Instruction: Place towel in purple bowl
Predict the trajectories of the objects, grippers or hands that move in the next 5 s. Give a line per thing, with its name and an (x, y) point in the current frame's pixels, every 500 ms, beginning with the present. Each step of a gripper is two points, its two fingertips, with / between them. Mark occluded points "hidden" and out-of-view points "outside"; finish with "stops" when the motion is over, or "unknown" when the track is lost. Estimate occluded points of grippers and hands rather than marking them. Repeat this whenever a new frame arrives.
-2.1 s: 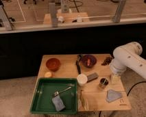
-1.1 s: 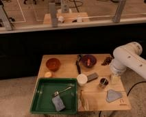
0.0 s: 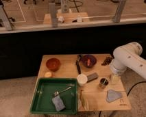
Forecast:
robot's right gripper: (112, 84)/(108, 68) (114, 87)/(110, 69) (114, 95)/(109, 77) (115, 100)/(110, 82) (115, 100)/(110, 82) (116, 101)/(110, 84) (116, 104)/(110, 87) (117, 106)/(111, 89) (115, 105)/(111, 92) (114, 100)/(113, 97) (113, 98)/(113, 97)

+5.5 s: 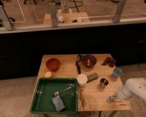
blue-gray towel: (113, 98) (116, 87) (117, 84) (116, 81) (114, 77) (112, 72) (110, 66) (109, 65) (105, 61) (100, 58) (95, 56)
robot's right gripper: (114, 99)/(113, 98) (118, 87)/(117, 86) (118, 84)/(118, 83) (118, 84)/(118, 83) (116, 80)/(116, 79) (114, 72)/(114, 71) (111, 66)/(111, 66) (111, 66)/(111, 66) (110, 65)/(110, 64) (104, 59)/(105, 58) (97, 56)/(97, 55)

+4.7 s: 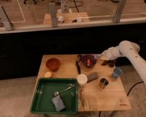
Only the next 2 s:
blue-gray towel: (99, 56) (94, 55) (90, 56) (88, 57) (87, 58)
robot's right gripper: (101, 57)/(101, 56) (95, 56)/(95, 55) (93, 56)/(93, 56) (90, 60)/(91, 55) (89, 64)/(90, 52)

